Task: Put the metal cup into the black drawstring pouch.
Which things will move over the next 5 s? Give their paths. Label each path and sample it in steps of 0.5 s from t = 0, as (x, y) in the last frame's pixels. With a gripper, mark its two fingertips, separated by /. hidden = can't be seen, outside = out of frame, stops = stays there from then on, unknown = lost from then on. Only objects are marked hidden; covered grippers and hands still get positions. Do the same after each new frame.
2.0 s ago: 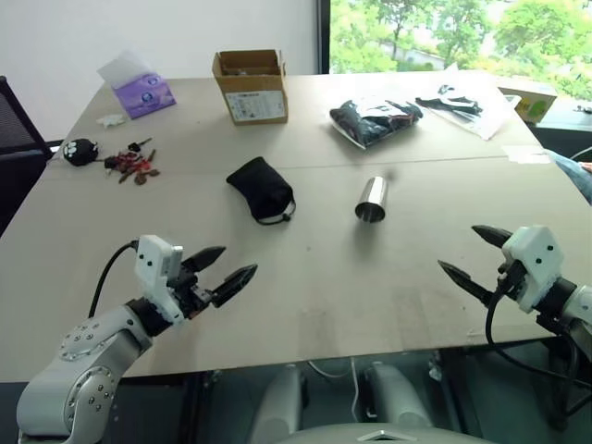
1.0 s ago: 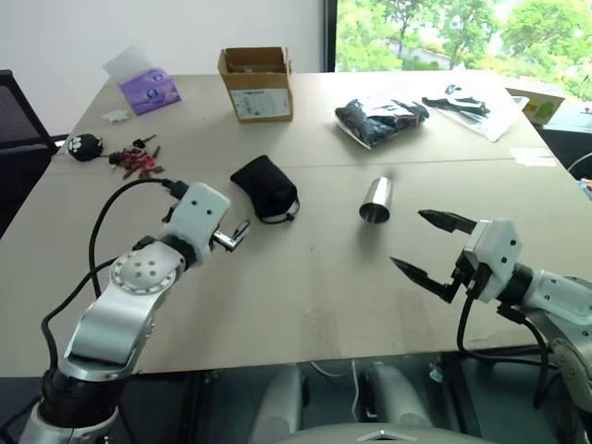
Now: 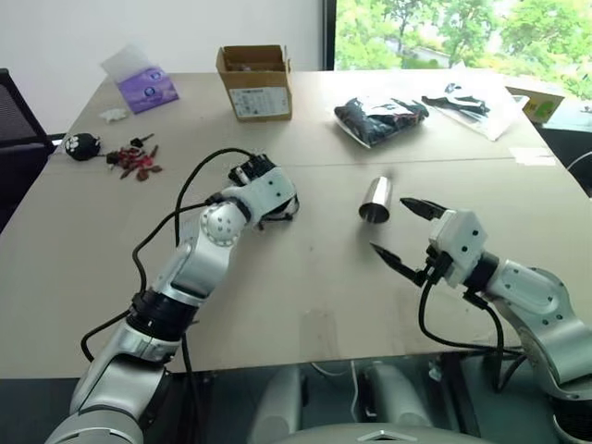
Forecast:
black drawstring pouch: (265, 188) (261, 191) (255, 197) (257, 198) (282, 216) (286, 216) (290, 216) (283, 200) (275, 179) (269, 161) (286, 178)
metal cup: (376, 200) (376, 200) (376, 200) (381, 197) (375, 202) (346, 219) (318, 237) hidden hidden hidden hidden
left gripper: (265, 191)/(279, 207) (263, 193)/(270, 200) (256, 191)/(258, 194) (256, 188)/(258, 191) (280, 200)/(281, 205) (292, 204)/(293, 210) (303, 209)/(304, 216) (307, 203)/(308, 208) (307, 186)/(310, 191) (307, 171)/(310, 177) (306, 168)/(309, 173)
right gripper: (400, 199)/(370, 242) (402, 189)/(372, 225) (404, 179)/(376, 208) (389, 193)/(382, 201) (387, 194)/(383, 203) (358, 209)/(356, 216) (330, 224)/(328, 230) (312, 208)/(310, 214) (296, 183)/(294, 189) (282, 161)/(279, 168) (298, 161)/(295, 181)

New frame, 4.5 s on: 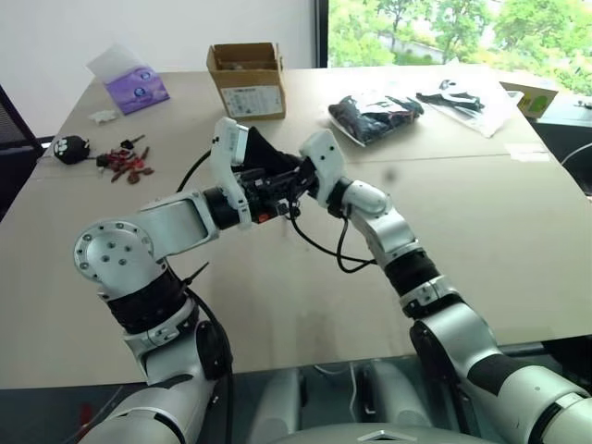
black drawstring pouch: (269, 161) (286, 178) (303, 195) (311, 205) (314, 211) (319, 205) (315, 191) (310, 191) (294, 194) (279, 191) (297, 189)
left gripper: (307, 171)/(310, 177) (306, 168)/(309, 173) (305, 165)/(308, 170) (318, 175)/(321, 180) (317, 188)/(319, 192) (312, 181)/(314, 186) (309, 166)/(312, 170) (302, 166)/(305, 170) (282, 169)/(286, 174) (258, 177)/(264, 179) (294, 134)/(322, 154)
right gripper: (282, 161)/(279, 168) (298, 161)/(295, 181) (314, 161)/(311, 194) (314, 171)/(310, 202) (319, 177)/(314, 210) (338, 195)/(326, 227) (358, 222)/(338, 253) (309, 228)/(296, 255) (330, 219)/(329, 224) (333, 146)/(333, 152) (331, 124)/(330, 130)

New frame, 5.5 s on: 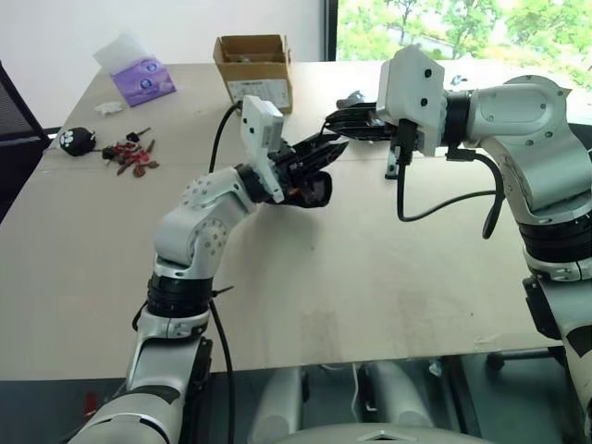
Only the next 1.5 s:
black drawstring pouch: (300, 187) (302, 186) (310, 184) (291, 224)
left gripper: (339, 135)/(349, 142) (325, 149)/(332, 154) (337, 148)/(357, 163) (270, 207)/(298, 225)
right gripper: (326, 119)/(325, 125) (396, 0)/(396, 4) (445, 140)/(432, 153) (452, 183)/(422, 212)

